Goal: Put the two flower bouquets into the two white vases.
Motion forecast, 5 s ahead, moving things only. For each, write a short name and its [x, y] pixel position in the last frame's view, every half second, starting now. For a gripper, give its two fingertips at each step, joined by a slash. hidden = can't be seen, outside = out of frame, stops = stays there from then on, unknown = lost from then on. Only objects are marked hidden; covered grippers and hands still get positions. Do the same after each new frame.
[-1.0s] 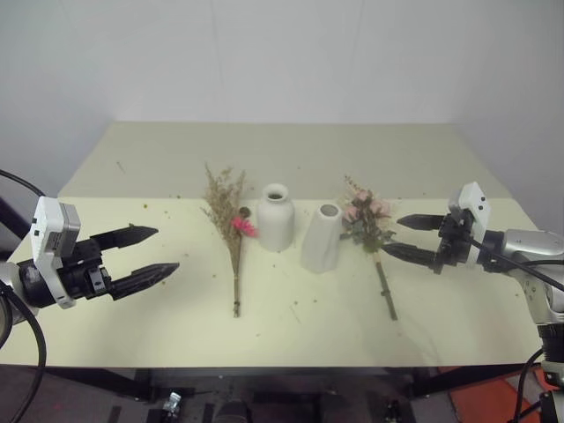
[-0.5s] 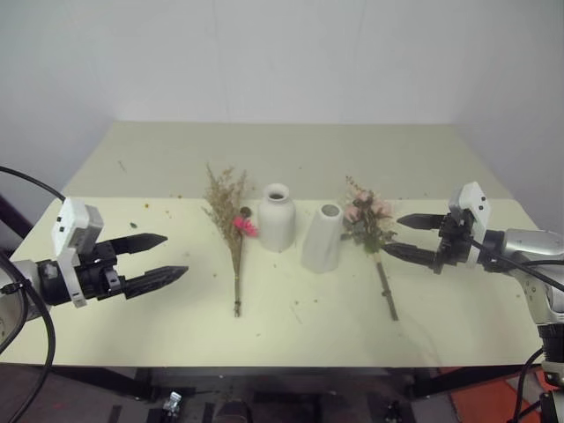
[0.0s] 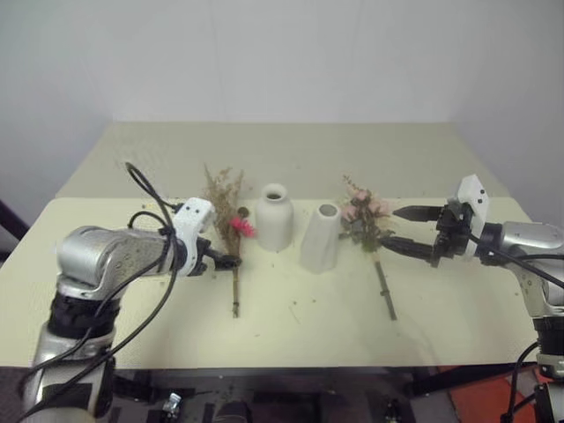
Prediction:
dried grass bouquet with magenta flower: [230, 227] [210, 231] [189, 153] [237, 26] [283, 40] [287, 85] [298, 117] [292, 126] stops
pale pink rose bouquet: [371, 234] [371, 234] [371, 234] [371, 234] [371, 234] [371, 234] [371, 234] [371, 234] [371, 234] [369, 231] [385, 212]
left gripper: [231, 255]/[241, 262] [220, 256]/[225, 260] [189, 200]/[194, 204] [251, 81]/[256, 83] [291, 96]/[295, 99] [290, 140]/[294, 143] [276, 167]/[302, 183] [250, 170]/[278, 197] [257, 188]/[264, 234] [263, 195]/[270, 240] [260, 200]/[269, 244]
right gripper: [392, 212]/[376, 240] [385, 191]/[373, 226] [377, 185]/[368, 221] [368, 181]/[360, 217] [375, 181]/[362, 218] [379, 179]/[368, 216] [381, 179]/[368, 214] [382, 182]/[370, 213] [399, 225]/[381, 247] [368, 243]/[354, 259] [392, 225]/[389, 230]

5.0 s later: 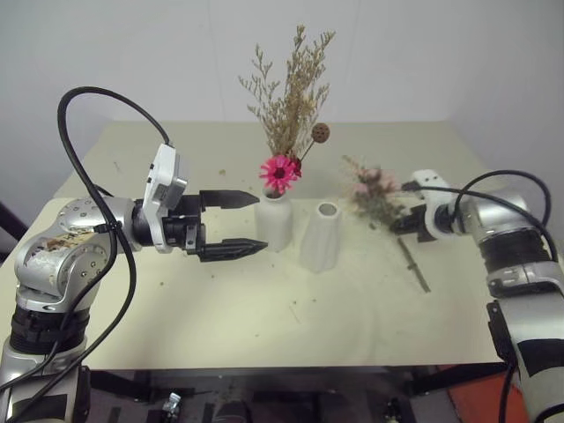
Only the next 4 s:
pale pink rose bouquet: [385, 212] [381, 152] [363, 91] [349, 61] [339, 87] [343, 116] [349, 145] [344, 147] [344, 147]
left gripper: [260, 200]/[269, 244] [257, 198]/[267, 240] [253, 196]/[264, 234] [251, 195]/[264, 231] [252, 195]/[265, 230] [253, 195]/[266, 230] [254, 195]/[266, 230] [227, 198]/[242, 233] [167, 218]/[190, 252]
right gripper: [392, 225]/[389, 230] [381, 184]/[378, 189] [356, 143]/[351, 148] [340, 124]/[334, 129] [332, 147]/[326, 153] [340, 161]/[322, 177] [349, 173]/[323, 201] [379, 194]/[362, 224] [407, 207]/[389, 237]

